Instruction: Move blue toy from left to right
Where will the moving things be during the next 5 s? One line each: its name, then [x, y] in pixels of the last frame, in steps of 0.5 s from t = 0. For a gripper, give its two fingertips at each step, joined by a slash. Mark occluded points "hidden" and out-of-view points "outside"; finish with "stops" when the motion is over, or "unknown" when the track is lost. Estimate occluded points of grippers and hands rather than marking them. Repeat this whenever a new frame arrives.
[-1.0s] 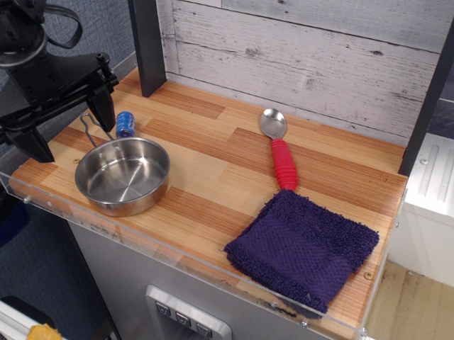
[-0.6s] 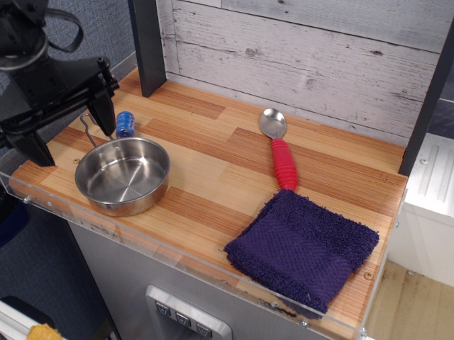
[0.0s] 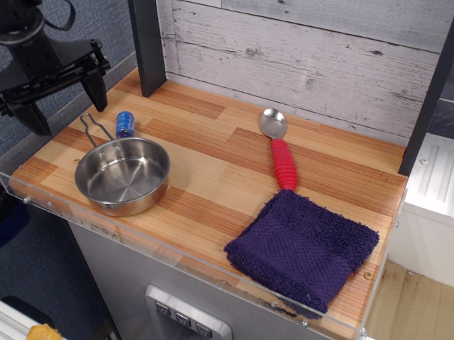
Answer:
small blue toy can: [126, 126] [126, 126] [126, 126] [127, 126] [128, 126] [128, 126] [128, 126] [135, 94] [179, 83] [261, 110] [316, 141]
black robot gripper: [45, 135]/[101, 111] [62, 116]/[113, 95] [99, 107]/[145, 89] [103, 117]/[146, 102] [108, 127]/[146, 115] [113, 135]/[146, 125] [117, 135]/[139, 127] [124, 104]/[146, 96] [165, 94]/[190, 85] [247, 120]/[275, 112] [301, 148]/[332, 144]

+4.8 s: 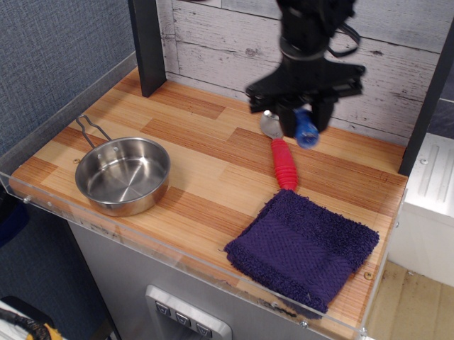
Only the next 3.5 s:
small blue toy can: [304, 129] [333, 159] [353, 178] [355, 180] [352, 181] stops
black robot gripper: [289, 137]/[320, 131] [318, 165]/[349, 163] [338, 182]/[369, 183] [330, 185]/[374, 186] [317, 170]/[375, 169] [278, 137]/[340, 131] [241, 120]/[306, 111] [239, 118]/[304, 109]

